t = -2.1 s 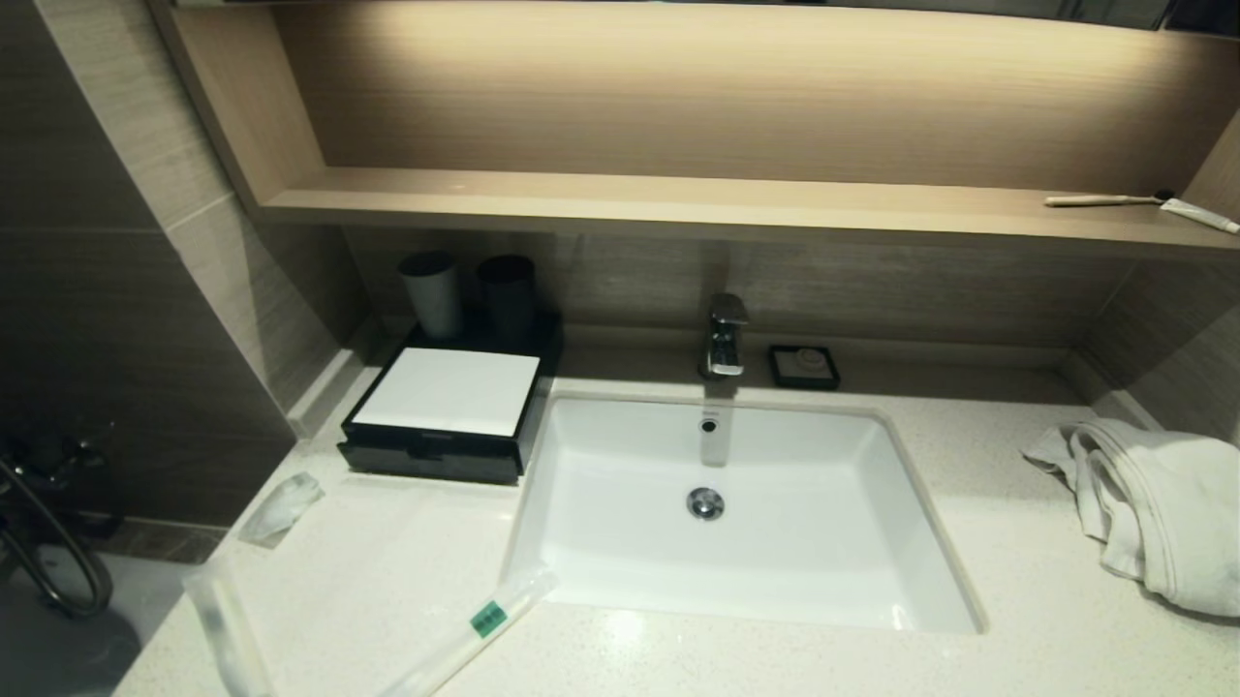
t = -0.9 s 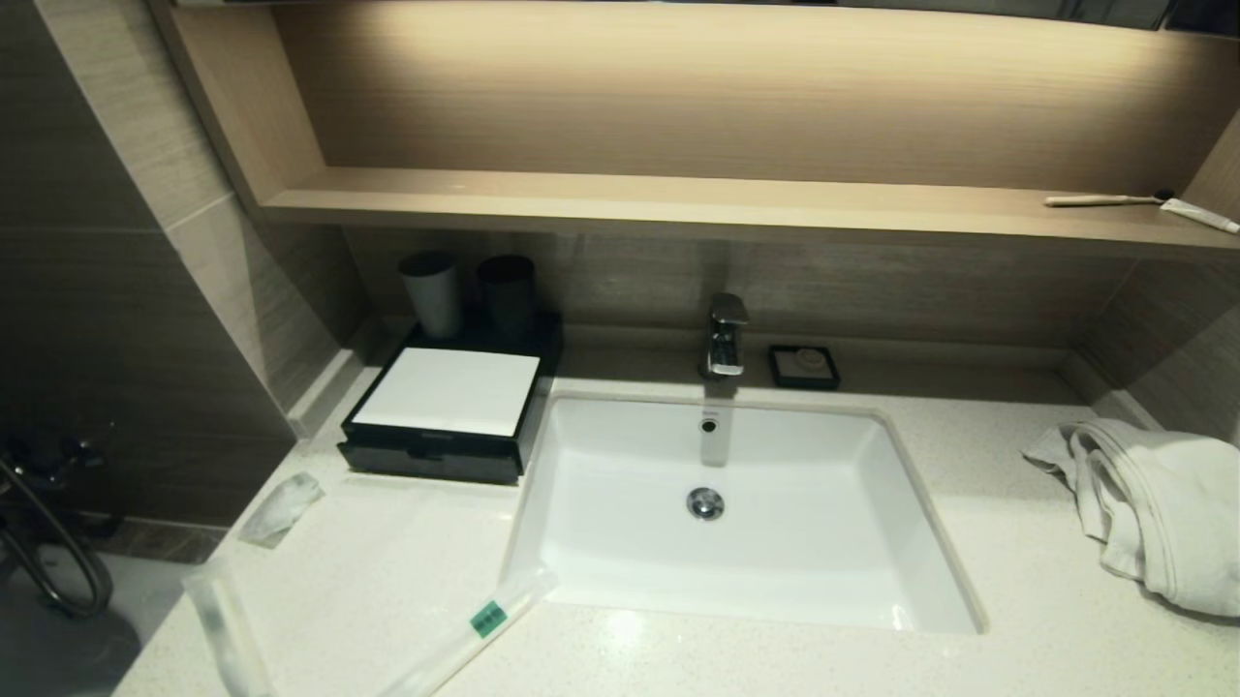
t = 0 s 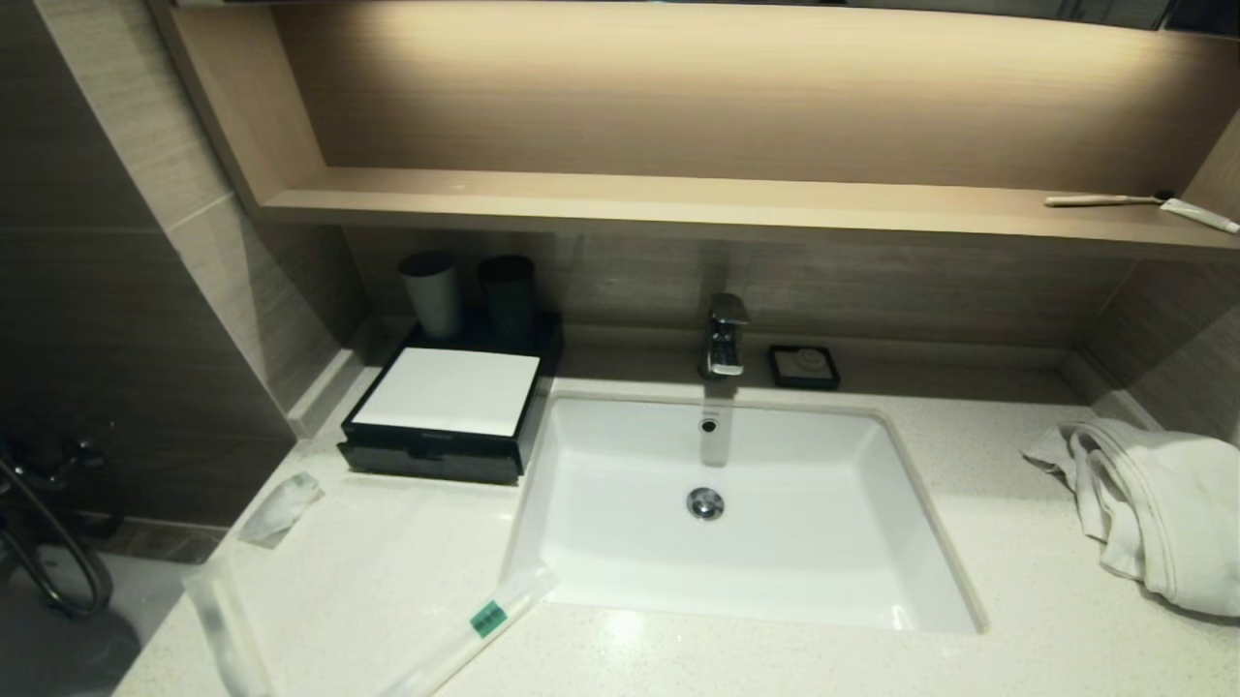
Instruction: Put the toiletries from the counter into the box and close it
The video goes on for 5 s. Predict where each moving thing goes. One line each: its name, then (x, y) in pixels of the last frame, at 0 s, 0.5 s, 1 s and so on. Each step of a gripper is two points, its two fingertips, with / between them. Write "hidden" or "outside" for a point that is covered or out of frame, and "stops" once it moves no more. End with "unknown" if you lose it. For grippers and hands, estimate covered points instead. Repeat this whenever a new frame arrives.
robot's left gripper: outside outside outside outside outside outside outside (102, 411)/(106, 411) (180, 438)/(184, 439) (219, 461)/(222, 461) (243, 472)/(246, 472)

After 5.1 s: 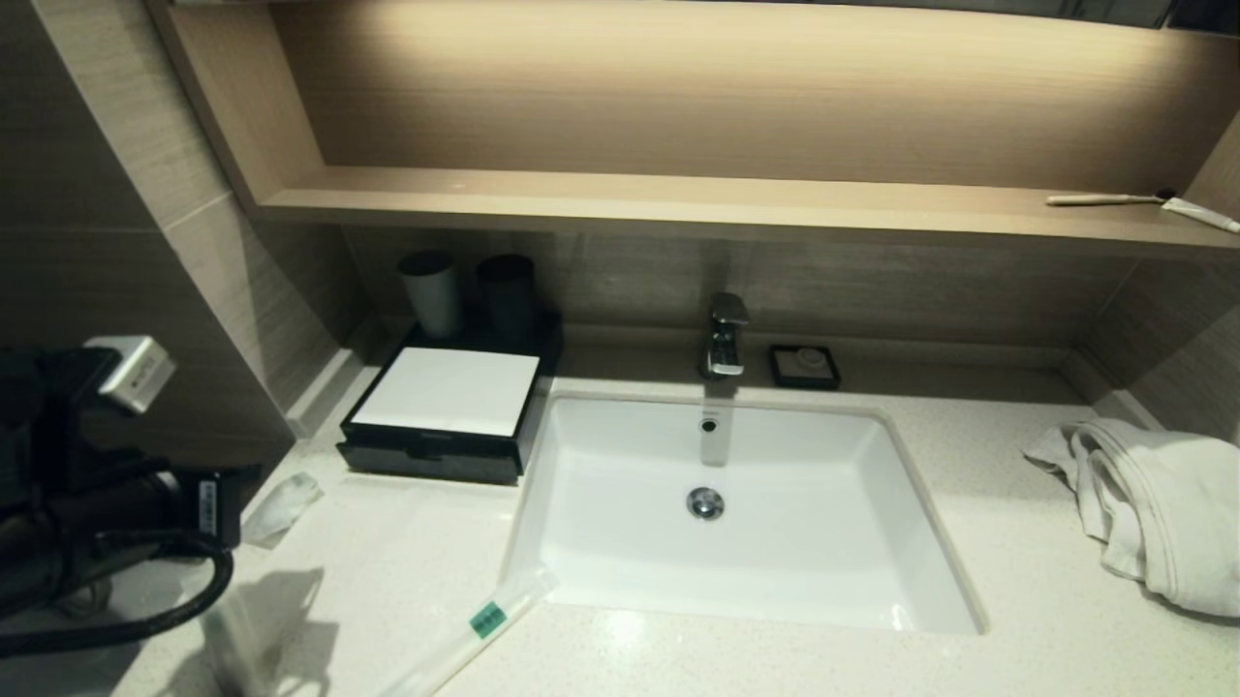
robot's left gripper: (250, 478)/(253, 478) (276, 474)/(279, 474) (298, 474)/(301, 474) (322, 461)/(325, 461) (344, 461)/(346, 461) (356, 466)/(358, 466) (375, 471)/(377, 471) (383, 471)/(385, 471) (390, 471)/(392, 471) (396, 465)/(398, 465) (401, 460)/(403, 460)

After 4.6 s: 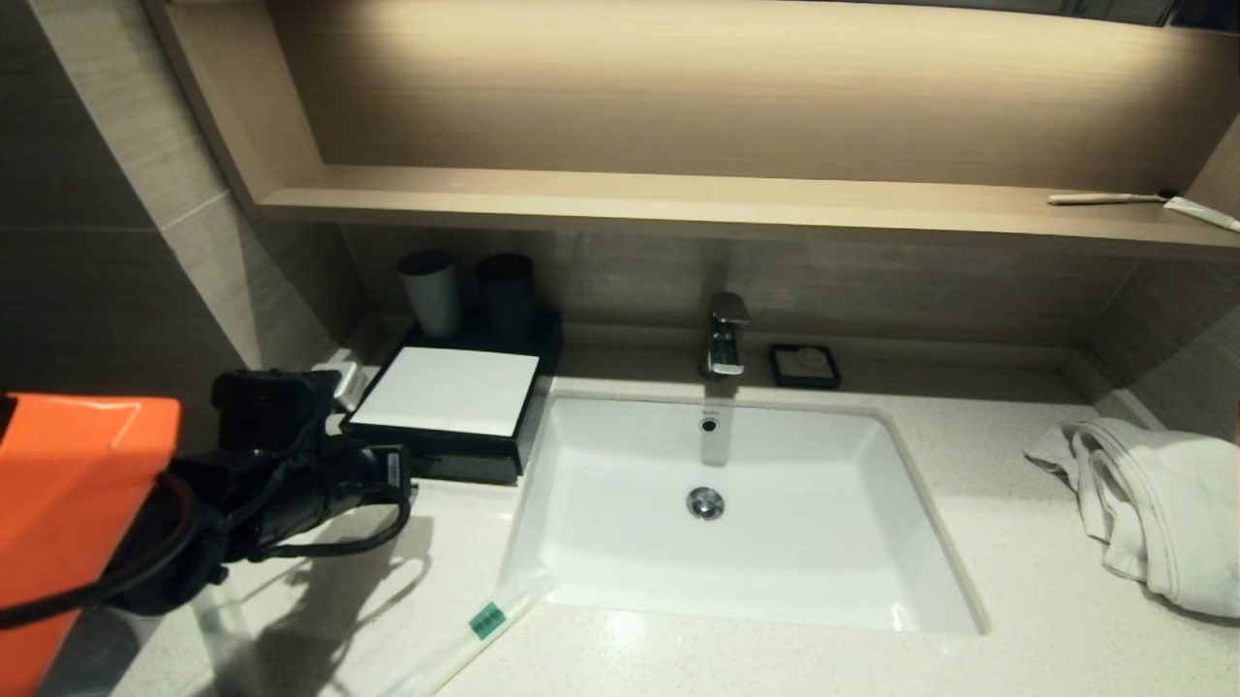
robot's left gripper: (397, 462)/(400, 462) (402, 461)/(404, 461) (406, 457)/(408, 457) (414, 457)/(416, 457) (417, 460)/(419, 460) (419, 462)/(421, 462) (421, 458)/(423, 458) stops

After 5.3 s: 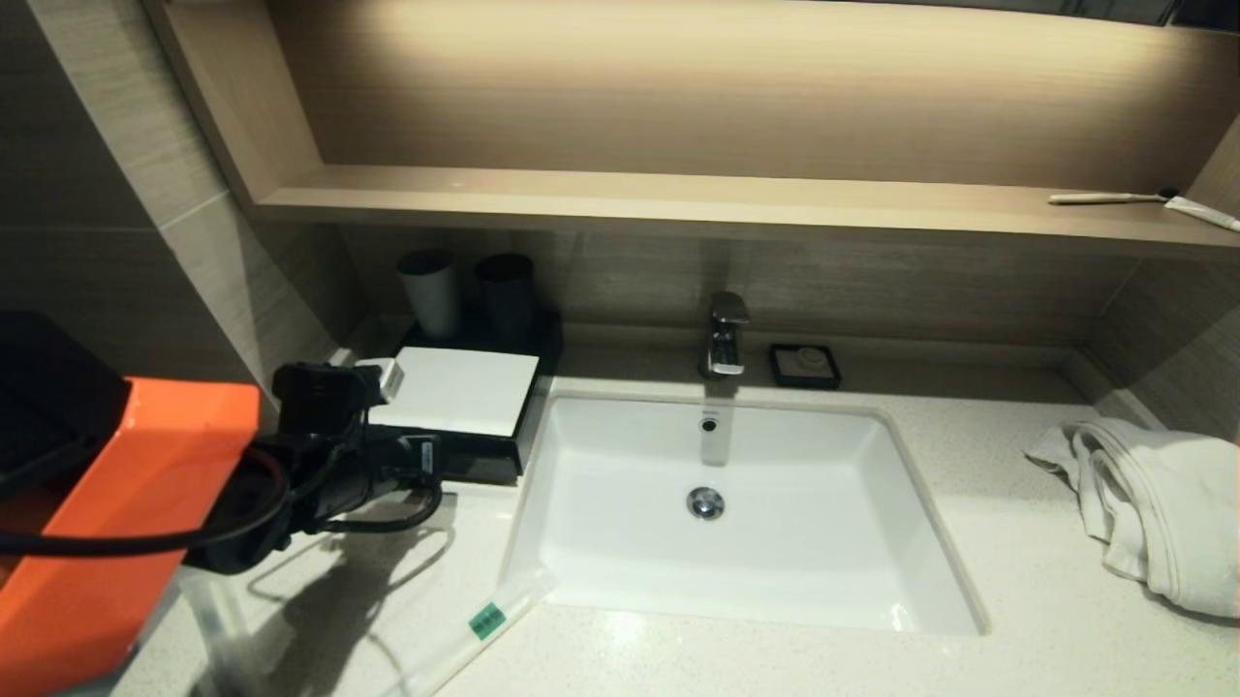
black box drawer: (442, 416) (441, 418) (440, 422) (432, 442) (430, 445) stops
robot's left gripper: (427, 453)/(428, 453) (425, 456)/(427, 456) (423, 461)/(425, 461) (416, 480)/(418, 480) (406, 489)/(408, 489) (396, 507)/(399, 507) (395, 495)/(397, 495) (404, 472)/(406, 472) (412, 474)/(414, 474) (416, 478)/(418, 478) (411, 490)/(413, 490)

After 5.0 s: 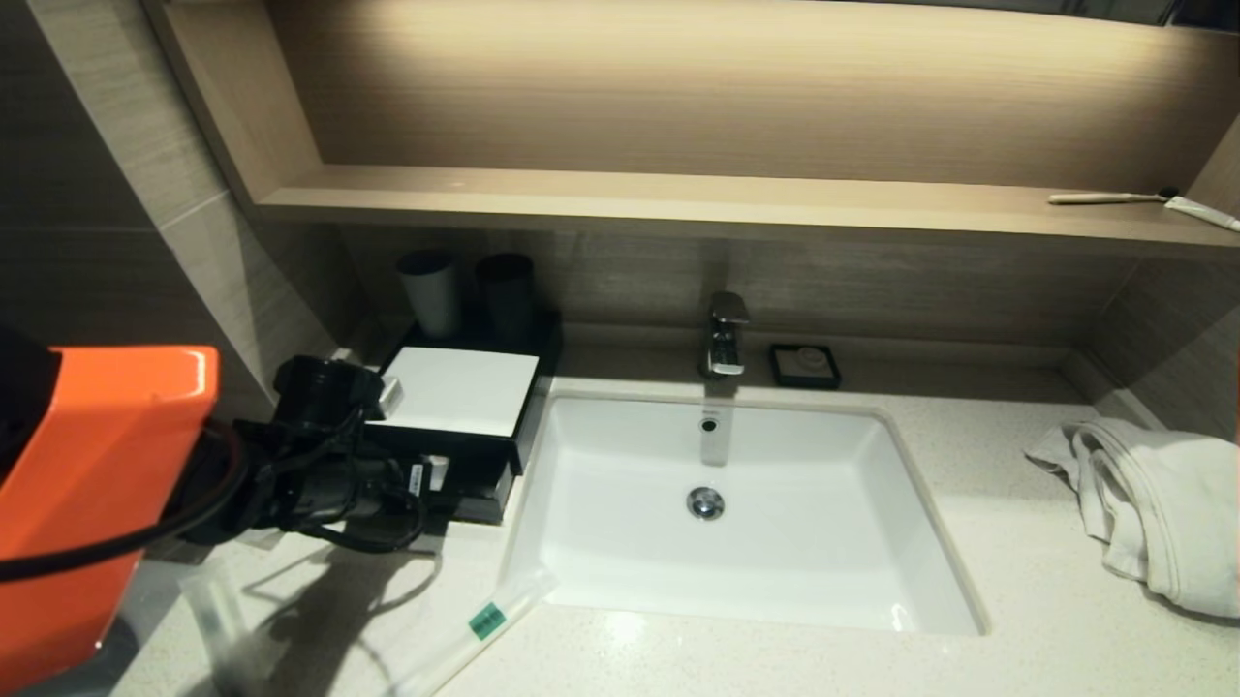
black box drawer: (428, 451) (425, 456) (422, 463) (422, 463) (421, 466) (414, 480) (408, 494) stops
robot's left gripper: (411, 490)/(413, 490) (401, 500)/(403, 500) (397, 502)/(399, 502) (400, 494)/(402, 494) (397, 510)/(400, 510) (393, 519)/(395, 519) (380, 542)/(382, 543) (370, 554)/(373, 555) (364, 539)/(367, 539) (320, 538)/(322, 539) (248, 607)/(252, 607)

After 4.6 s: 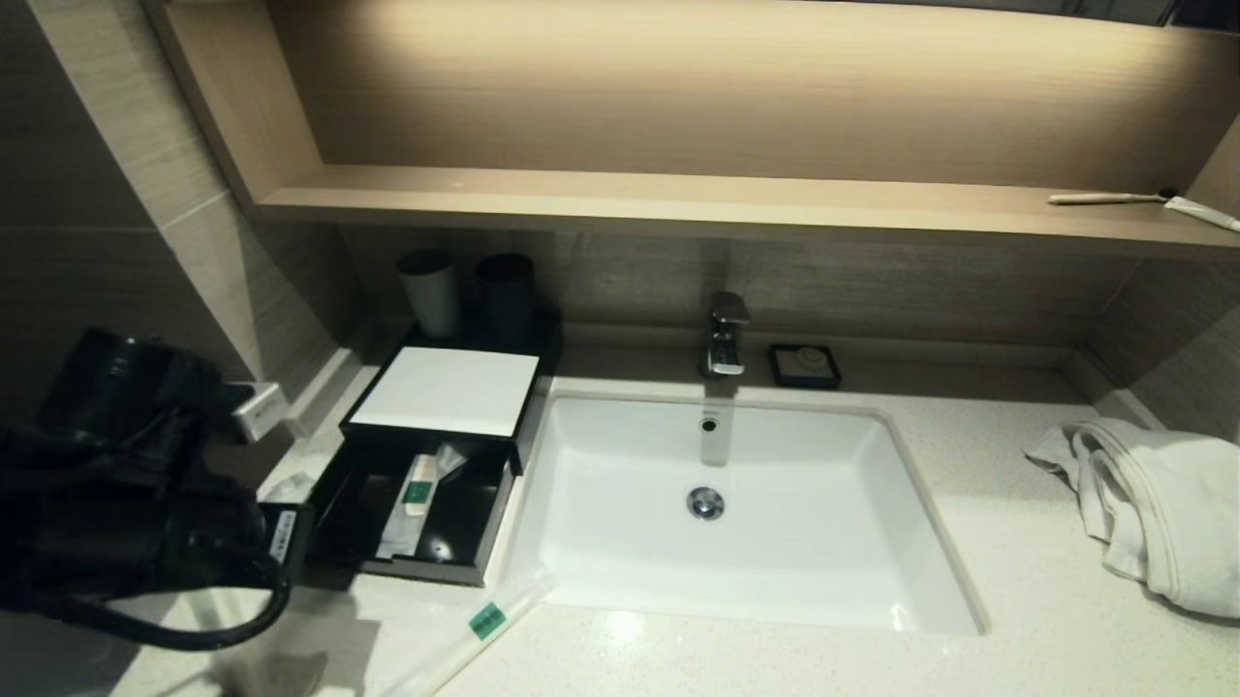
robot's left gripper: (302, 545)/(305, 545) (241, 623)/(244, 624) (235, 688)/(238, 689) outside outside outside outside outside outside outside outside

